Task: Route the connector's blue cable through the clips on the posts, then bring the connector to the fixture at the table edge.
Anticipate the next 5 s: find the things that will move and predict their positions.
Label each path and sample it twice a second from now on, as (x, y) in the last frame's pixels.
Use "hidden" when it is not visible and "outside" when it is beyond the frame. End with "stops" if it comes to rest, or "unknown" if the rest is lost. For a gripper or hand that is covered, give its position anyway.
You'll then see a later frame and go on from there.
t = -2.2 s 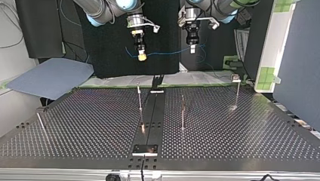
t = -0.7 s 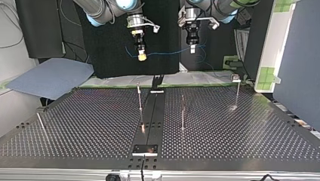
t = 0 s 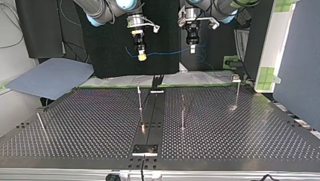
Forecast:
blue cable with connector: (175, 53) (175, 53) (175, 52) (174, 50) (174, 47) (174, 49) (173, 56) (171, 63) (168, 72) (169, 80) (170, 88)
robot's left gripper: (193, 52) (193, 52) (193, 52) (191, 53) (192, 52) (189, 54) (192, 62) (194, 66) (195, 73) (200, 86) (207, 98)
robot's right gripper: (143, 57) (143, 57) (142, 55) (142, 54) (142, 48) (142, 51) (141, 58) (134, 67) (128, 78) (126, 87) (130, 90)

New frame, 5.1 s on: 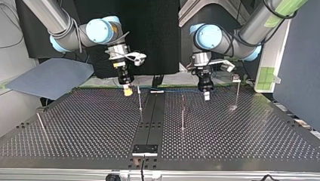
blue cable with connector: (170, 90) (170, 95) (170, 94) (170, 94) (170, 93) (171, 94) (172, 95) (170, 95) (171, 96) (168, 100) (167, 102)
robot's left gripper: (207, 99) (206, 105) (205, 105) (206, 106) (204, 102) (205, 103) (208, 106) (205, 104) (205, 108) (201, 114) (201, 116)
robot's right gripper: (130, 91) (131, 93) (131, 93) (133, 92) (133, 92) (132, 92) (132, 92) (132, 92) (132, 93) (128, 94) (127, 97)

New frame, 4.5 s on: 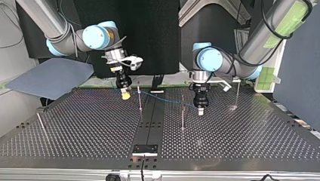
robot's left gripper: (201, 114) (201, 116) (204, 121) (201, 122) (202, 122) (202, 120) (202, 114) (198, 110) (195, 98) (193, 92) (194, 95)
robot's right gripper: (128, 94) (127, 97) (125, 104) (127, 107) (126, 110) (127, 109) stops

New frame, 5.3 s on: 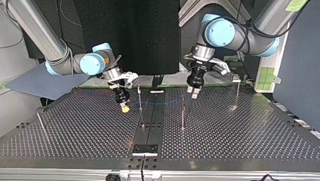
robot's left gripper: (192, 94) (189, 93) (189, 92) (187, 92) (181, 91) (169, 92) (155, 89) (154, 87) (165, 93) (173, 99) (177, 96)

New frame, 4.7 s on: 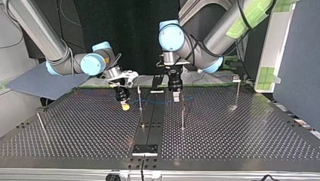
robot's left gripper: (177, 98) (174, 96) (175, 100) (175, 105) (177, 107) (174, 108) (174, 109) (174, 109) (175, 110) stops

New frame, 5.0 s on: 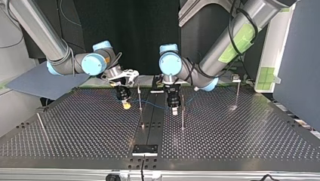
blue cable with connector: (169, 107) (169, 106) (167, 103) (165, 95) (163, 87) (163, 82) stops
robot's left gripper: (175, 113) (174, 112) (172, 109) (166, 99) (164, 88) (162, 86) (161, 83) (159, 82) (157, 80) stops
robot's right gripper: (129, 104) (129, 104) (127, 102) (121, 97) (120, 91) (123, 81) (122, 76) (122, 76) (122, 75) (123, 75) (119, 79)

